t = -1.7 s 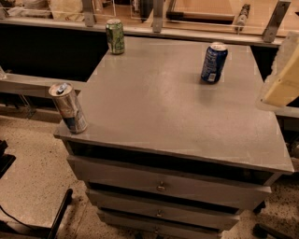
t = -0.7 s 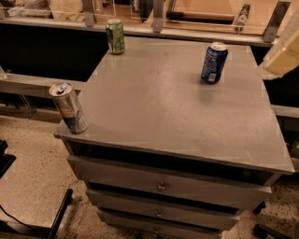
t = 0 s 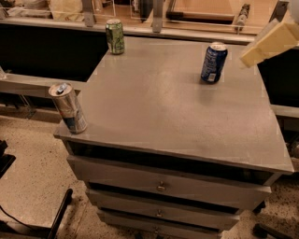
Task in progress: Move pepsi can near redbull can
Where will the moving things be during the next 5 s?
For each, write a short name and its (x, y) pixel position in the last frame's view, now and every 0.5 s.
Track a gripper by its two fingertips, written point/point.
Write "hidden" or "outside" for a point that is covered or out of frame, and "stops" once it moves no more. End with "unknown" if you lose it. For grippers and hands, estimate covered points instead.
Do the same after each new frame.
robot gripper: (242, 64)/(286, 13) (221, 66)/(272, 16) (207, 67)/(260, 23) (197, 67)/(249, 26) (190, 66)/(234, 16) (190, 67)/(235, 19) (189, 69)/(234, 26) (188, 70)/(234, 34) (189, 71)/(234, 41) (191, 68)/(230, 47) (198, 63)/(213, 50)

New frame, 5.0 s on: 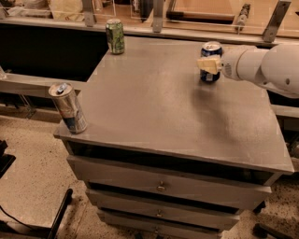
blue pepsi can: (211, 62) (209, 62) (205, 62) (199, 61) (191, 56) (176, 60) (161, 63) (149, 67) (142, 76) (135, 85) (128, 93)
robot gripper: (198, 63)/(213, 50) (197, 63)/(211, 50) (193, 63)/(208, 50) (188, 61)/(202, 48) (181, 56)/(194, 44) (165, 60)/(178, 46) (151, 63)/(164, 49) (140, 67)/(152, 52) (132, 76)/(143, 60) (125, 86)/(136, 68) (119, 95)/(129, 75)

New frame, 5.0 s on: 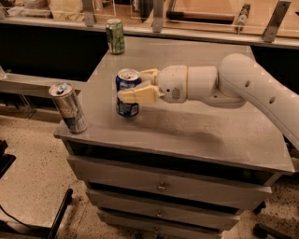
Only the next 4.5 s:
blue pepsi can: (128, 93) (121, 98) (114, 103) (107, 106) (107, 103) (108, 99) (109, 96) (103, 99) (99, 102) (102, 100)
robot gripper: (119, 95)/(129, 75) (112, 102)/(119, 80) (105, 108)/(110, 85) (98, 112)/(102, 88) (96, 107)/(103, 84) (98, 102)/(108, 81) (99, 99)/(110, 79) (98, 103)/(112, 76) (108, 110)/(127, 72) (123, 113)/(145, 68)

